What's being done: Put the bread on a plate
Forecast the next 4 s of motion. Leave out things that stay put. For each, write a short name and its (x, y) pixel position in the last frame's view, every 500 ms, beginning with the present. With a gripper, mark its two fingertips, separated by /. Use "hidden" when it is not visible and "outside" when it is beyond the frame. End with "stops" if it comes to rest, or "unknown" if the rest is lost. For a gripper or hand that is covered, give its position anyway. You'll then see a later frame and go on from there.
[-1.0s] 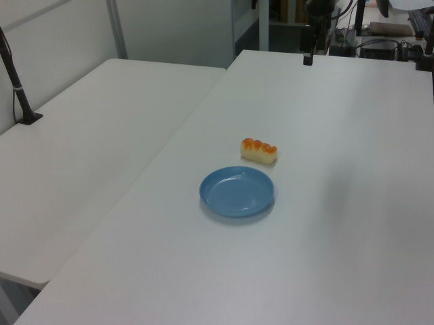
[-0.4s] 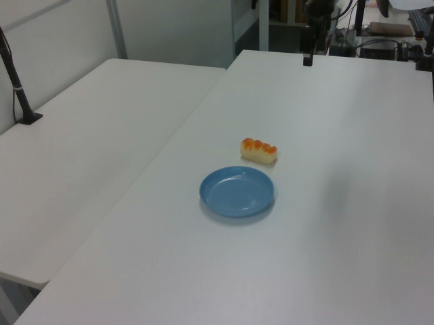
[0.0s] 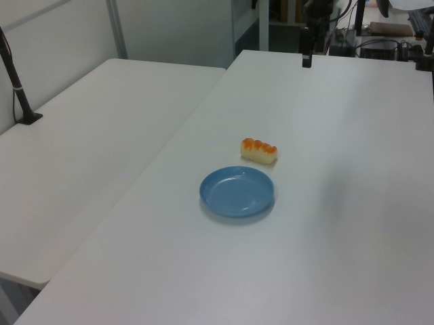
bread roll: (258, 151) (258, 151) (258, 151) (258, 151) (256, 149) (248, 147) (240, 180) (237, 190) (237, 190)
gripper: (319, 52)/(307, 66) (292, 83)/(281, 98) (268, 123)/(254, 138) (262, 143)/(248, 158) (256, 147)/(251, 152) (245, 140)/(241, 145) (238, 177)/(232, 185) (237, 161)/(222, 179) (282, 86)/(271, 105)

